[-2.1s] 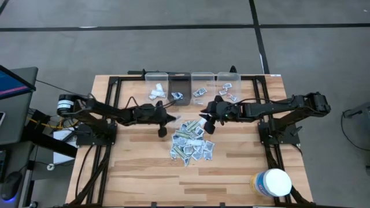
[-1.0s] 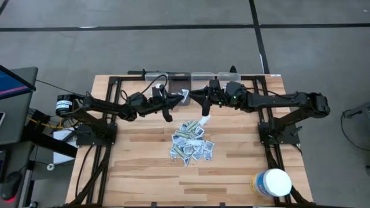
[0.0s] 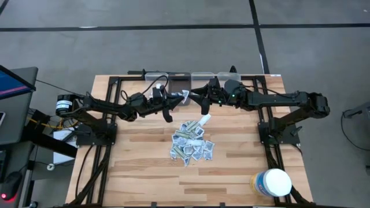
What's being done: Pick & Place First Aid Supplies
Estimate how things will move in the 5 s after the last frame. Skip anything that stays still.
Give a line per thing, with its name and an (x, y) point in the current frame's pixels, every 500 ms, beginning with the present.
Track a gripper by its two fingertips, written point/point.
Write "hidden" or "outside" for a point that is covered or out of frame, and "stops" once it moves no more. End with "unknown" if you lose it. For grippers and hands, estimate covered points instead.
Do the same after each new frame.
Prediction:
small white and blue packet: (185, 95) (191, 100) (191, 99) (191, 100) hidden hidden hidden hidden hidden (222, 92) (222, 92)
robot's left gripper: (184, 97)/(184, 98) (191, 101)/(191, 101) (191, 100)/(191, 100) (191, 100)/(191, 100) (183, 94)/(185, 98) (171, 97)/(172, 100) (170, 97)/(171, 100) (169, 96)/(171, 99) (169, 102)/(170, 105) (171, 123)/(171, 126) (169, 147)/(170, 150)
robot's right gripper: (189, 95)/(191, 90) (189, 95)/(191, 90) (188, 97)/(190, 93) (189, 96)/(189, 96) (191, 91)/(191, 91) (217, 81)/(217, 81) (229, 79)/(230, 78) (226, 81)/(230, 79) (210, 92)/(213, 89) (205, 103)/(207, 99) (201, 115)/(203, 111)

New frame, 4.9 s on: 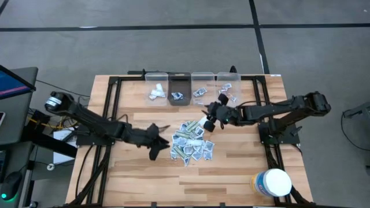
small white and blue packet: (173, 156) (173, 156) (173, 156) (174, 156) (174, 156) (178, 159) (184, 155) (190, 152) (195, 147) (196, 145) (196, 143)
robot's left gripper: (169, 143)/(170, 146) (169, 152)/(169, 156) (174, 155)/(173, 159) (173, 157)/(172, 161) (173, 159)/(173, 161) (177, 162)/(177, 162) (184, 155)/(184, 155) (189, 150)/(189, 150) (194, 148)/(194, 148) (195, 144)/(194, 144) (195, 142)/(195, 143)
robot's right gripper: (202, 111)/(204, 107) (201, 132)/(203, 127) (204, 140)/(205, 135) (204, 139)/(205, 135) (204, 139)/(205, 135) (204, 140)/(205, 135) (202, 144)/(203, 139) (199, 146)/(199, 141) (197, 147)/(197, 141) (197, 148)/(196, 142) (196, 143)/(196, 143)

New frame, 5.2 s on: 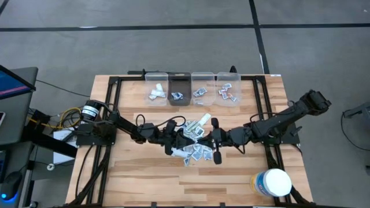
small white and blue packet: (197, 142) (196, 138) (205, 103) hidden hidden hidden hidden hidden (221, 96) stops
robot's left gripper: (195, 141)/(195, 142) (183, 137)/(180, 142) (171, 131)/(170, 135) (163, 102)/(163, 105) (157, 84)/(158, 86) (154, 80)/(156, 82) (158, 86)/(160, 89) (163, 97)/(164, 100) (165, 112)/(165, 115) (165, 130)/(164, 132) (166, 137)/(166, 140)
robot's right gripper: (196, 143)/(196, 142) (196, 137)/(196, 137) (207, 103)/(207, 103) (221, 81)/(221, 81) (229, 82)/(229, 82) (229, 81)/(232, 79) (216, 84)/(219, 82) (198, 102)/(199, 98) (195, 118)/(196, 114) (194, 143)/(195, 139) (188, 155)/(189, 151)

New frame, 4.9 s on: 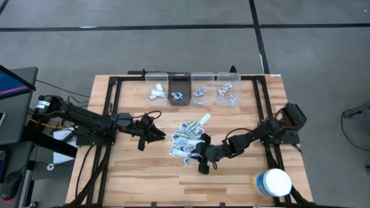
robot's left gripper: (166, 135)/(165, 138) (167, 139)/(167, 142) (166, 134)/(165, 137) (165, 122)/(164, 126) (164, 111)/(165, 114) (163, 104)/(164, 108) (169, 119)/(169, 122) (175, 127)/(175, 130) (178, 128)/(177, 132) (176, 130)/(176, 134) (176, 131)/(176, 133)
robot's right gripper: (190, 155)/(190, 151) (202, 148)/(203, 144) (207, 139)/(209, 135) (207, 128)/(209, 124) (214, 115)/(216, 111) (209, 118)/(210, 115) (202, 123)/(204, 119) (199, 126)/(200, 123) stops

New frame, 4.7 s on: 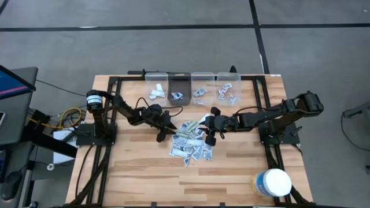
green and white wrapped bandage: (183, 135) (183, 135) (182, 125) (182, 116) (175, 96) (160, 82) (157, 97) (158, 101) stops
robot's left gripper: (177, 130)/(176, 134) (176, 132)/(176, 132) (178, 128)/(178, 128) (177, 115)/(177, 115) (169, 95)/(169, 95) (153, 84)/(153, 84) (151, 82)/(152, 83) (154, 86)/(156, 88) (163, 98)/(164, 100) (169, 126)/(169, 130) (174, 144)/(173, 150)
robot's right gripper: (198, 128)/(199, 124) (198, 128)/(199, 124) (198, 129)/(199, 125) (198, 128)/(199, 124) (198, 119)/(199, 115) (200, 106)/(201, 102) (202, 104)/(203, 101) (201, 107)/(202, 103) (199, 114)/(200, 110) (197, 136)/(197, 132) (201, 145)/(201, 141)

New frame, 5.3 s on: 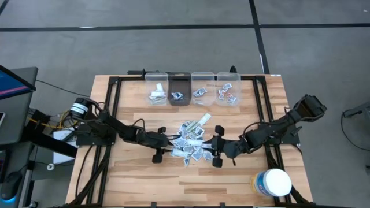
robot's left gripper: (173, 146)/(173, 151) (174, 144)/(174, 149) (174, 146)/(174, 151) (176, 147)/(175, 152) (175, 149)/(175, 154) (175, 149)/(174, 154) (176, 151)/(176, 155) (176, 153)/(176, 153) (178, 150)/(178, 150) (176, 149)/(176, 149) (179, 152)/(178, 156)

